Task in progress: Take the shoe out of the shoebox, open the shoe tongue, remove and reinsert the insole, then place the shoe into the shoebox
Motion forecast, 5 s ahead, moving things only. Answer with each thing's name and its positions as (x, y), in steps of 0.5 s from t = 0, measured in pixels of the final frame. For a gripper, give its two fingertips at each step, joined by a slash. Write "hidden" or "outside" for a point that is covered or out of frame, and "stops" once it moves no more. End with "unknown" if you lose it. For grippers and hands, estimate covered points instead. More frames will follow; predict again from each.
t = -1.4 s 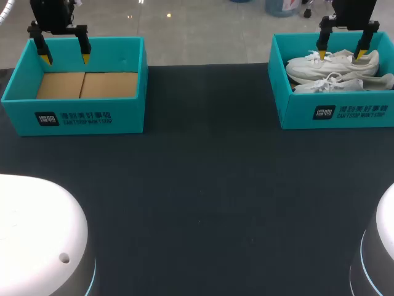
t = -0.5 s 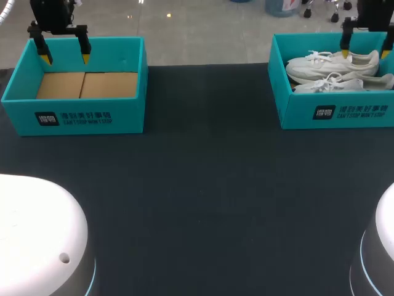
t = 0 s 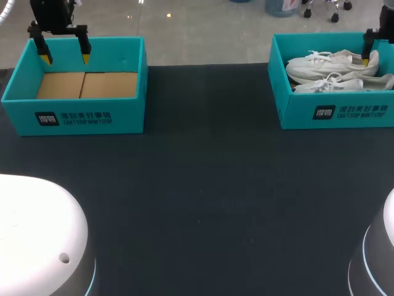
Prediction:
white sneaker: (344, 90) (344, 90) (344, 90) (344, 90) (344, 90) (343, 90) (343, 84) (343, 69) (344, 54) (340, 55) (340, 55)
robot's right gripper: (367, 66)/outside (379, 75)/(393, 76) (384, 77)/outside (384, 84)/outside (380, 93)/(393, 92) (387, 93)/(390, 93) (389, 91)/(392, 91) outside outside (393, 48)/outside (393, 48)/outside

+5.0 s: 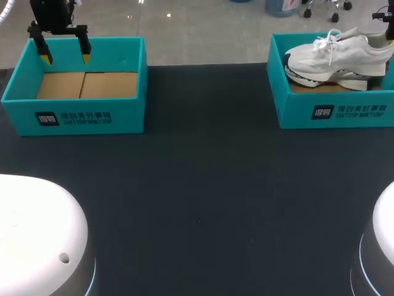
white sneaker: (340, 55) (320, 74) (300, 92) (281, 111) (253, 140) (225, 169) (211, 186) (205, 192) stops
robot's right gripper: (393, 48)/outside (386, 49)/(389, 49) (366, 66)/(369, 66) (336, 96)/(340, 96) (305, 135)/(308, 134) (282, 151)/(285, 151) (266, 159)/(270, 158) (258, 170)/(261, 169) (258, 176)/(263, 175) (236, 172)/(265, 164) (239, 171)/(266, 151)

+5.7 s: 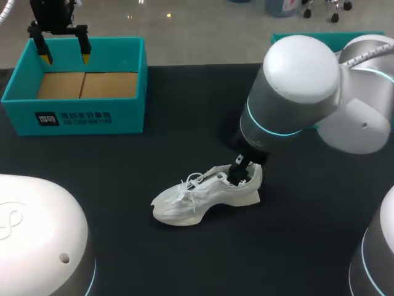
robot's right gripper: (234, 180)/(252, 152) (249, 185)/(250, 152) (261, 181)/(263, 151) (259, 182)/(260, 155) (262, 183)/(260, 156) (257, 186)/(256, 159) (252, 190)/(249, 163) (249, 194)/(246, 167) (246, 197)/(243, 171) (246, 198)/(243, 175) (247, 195)/(246, 173)

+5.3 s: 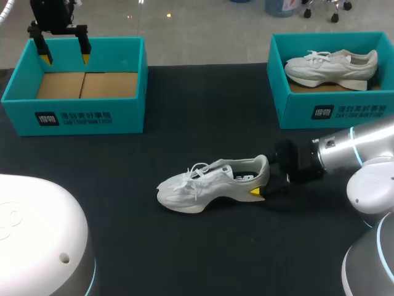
robot's left gripper: (52, 63)/(84, 63) (52, 63)/(84, 63) (52, 63)/(84, 63) (52, 63)/(84, 63) (55, 65)/(87, 64) (89, 75)/(122, 74) (110, 97)/(144, 94) (113, 100)/(147, 98) (114, 101)/(148, 98) (144, 123)/(179, 119) (173, 144)/(208, 144)
robot's right gripper: (250, 193)/(252, 170) (251, 198)/(254, 175) stops

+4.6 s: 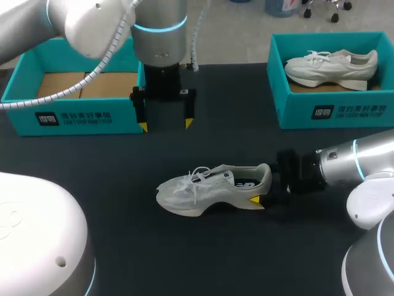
robot's left gripper: (148, 129)/(183, 126) (179, 147)/(213, 148) (199, 159)/(233, 162) (207, 166)/(239, 171) (203, 173)/(234, 179) (193, 173)/(221, 177) (199, 178)/(205, 178) (190, 171)/(192, 171) (173, 179)/(174, 179) (164, 190)/(170, 189) (152, 193)/(181, 188)

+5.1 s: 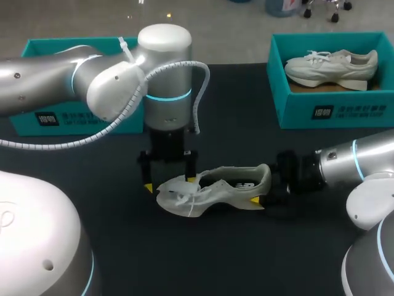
robot's left gripper: (153, 190)/(184, 186) (157, 172)/(190, 175) (167, 147)/(194, 161) (174, 140)/(191, 160) (195, 136)/(204, 152) (218, 144)/(219, 144) (222, 157)/(222, 157) (235, 169)/(235, 169) (237, 173)/(237, 173) (244, 185)/(244, 186) (243, 184)/(243, 185)

